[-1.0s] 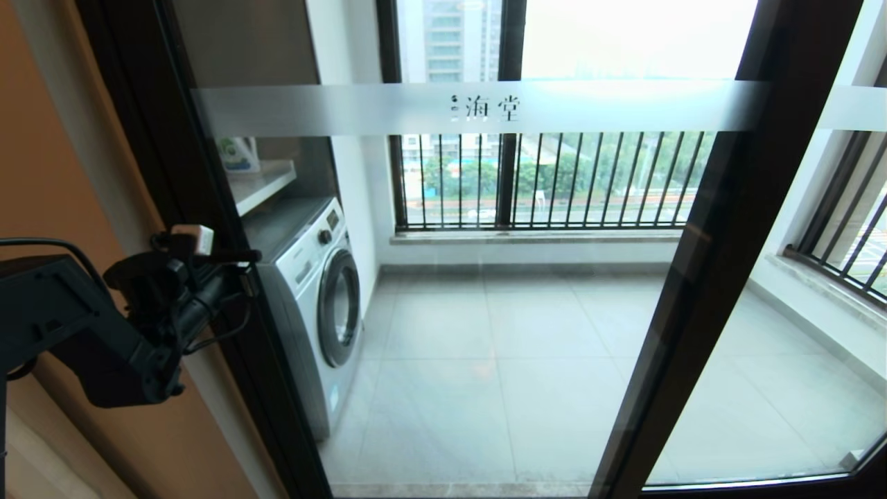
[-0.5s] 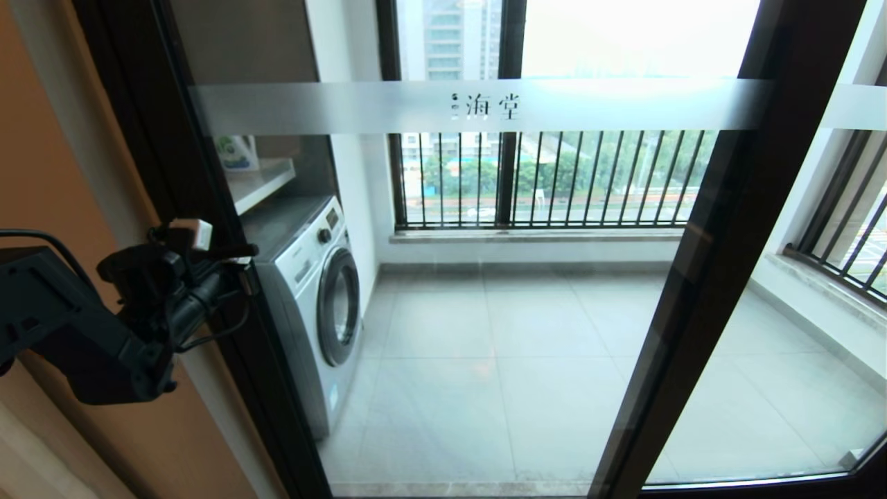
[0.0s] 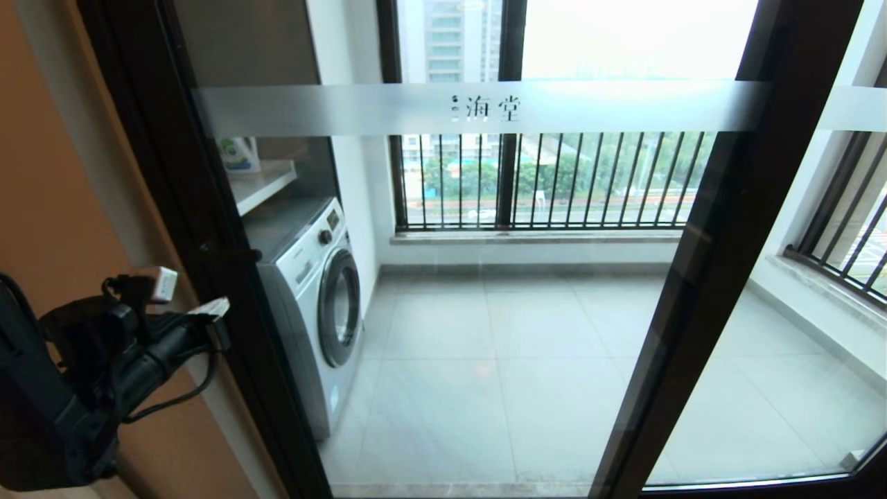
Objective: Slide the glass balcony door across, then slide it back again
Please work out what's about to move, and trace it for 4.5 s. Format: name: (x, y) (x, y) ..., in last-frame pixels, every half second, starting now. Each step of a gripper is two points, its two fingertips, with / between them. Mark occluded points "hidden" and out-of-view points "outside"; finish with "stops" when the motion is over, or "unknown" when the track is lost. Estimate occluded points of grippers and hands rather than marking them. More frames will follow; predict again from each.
robot's left gripper: (232, 289)/(233, 289) (182, 259)/(183, 259) (29, 298)/(25, 299) outside outside outside outside stops

